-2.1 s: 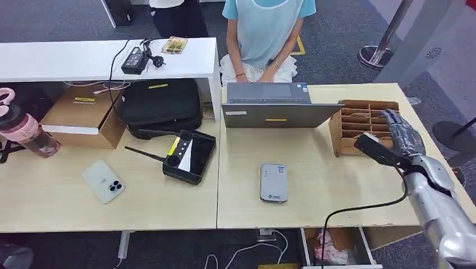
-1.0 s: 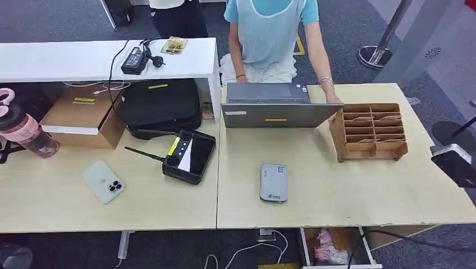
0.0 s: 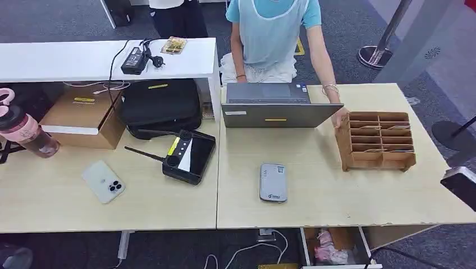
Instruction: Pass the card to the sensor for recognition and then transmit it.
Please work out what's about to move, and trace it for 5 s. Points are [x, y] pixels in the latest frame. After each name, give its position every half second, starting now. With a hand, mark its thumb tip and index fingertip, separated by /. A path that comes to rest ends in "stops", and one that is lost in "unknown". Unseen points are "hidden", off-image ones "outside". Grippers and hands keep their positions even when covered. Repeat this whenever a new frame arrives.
wooden slotted organizer: [376, 140] [380, 146] [384, 151] stops
tan printed card: [398, 128] [402, 134] [405, 138] stops
robot hand: outside outside outside outside [439, 160]/[428, 134] [419, 150]/[410, 129] [418, 152]/[410, 133] [421, 155]/[412, 137] [425, 158]/[418, 139] stops
human hand on the right: [336, 125]/[347, 120] [339, 126]/[363, 120] [329, 113]/[357, 107] [285, 74]/[291, 77] [272, 80]/[274, 86] stops

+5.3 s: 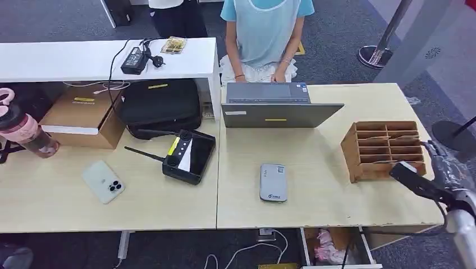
wooden slotted organizer: [384, 151] [384, 151] [384, 151] [384, 151] [384, 151] [384, 151] [384, 151] [384, 151] [389, 159] stops
tan printed card: [405, 138] [405, 138] [405, 134] [403, 133] [403, 133] [403, 133] [402, 133] [402, 133] [412, 143] [414, 146] [424, 129]
robot hand: [430, 158]/[420, 143] [429, 158]/[420, 143] [411, 149]/[403, 133] [405, 143]/[397, 129] [410, 147]/[402, 133] [415, 150]/[407, 137] [420, 155]/[413, 142] [426, 161]/[420, 148] [422, 163]/[423, 155] [418, 157]/[424, 150] [428, 137]/[433, 126]

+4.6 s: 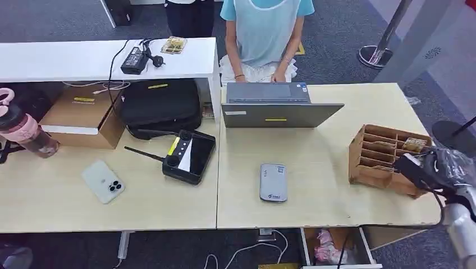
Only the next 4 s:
tan printed card: [414, 146] [426, 125] [414, 96] [384, 63] [356, 36] [339, 36] [322, 42] [305, 55] [287, 68]
robot hand: [418, 156]/[424, 148] [431, 132]/[436, 121] [417, 102]/[422, 89] [387, 68]/[392, 55] [359, 41]/[364, 27] [342, 41]/[346, 27] [336, 39]/[338, 24] [345, 32]/[345, 14] [355, 25]/[353, 5]
human hand on the right: [272, 80]/[274, 86] [272, 80]/[274, 86] [285, 75]/[287, 82] [307, 65]/[308, 74] [325, 56]/[324, 65] [323, 46]/[322, 55] [316, 44]/[314, 52] [302, 55]/[299, 61] [289, 66]/[285, 71]

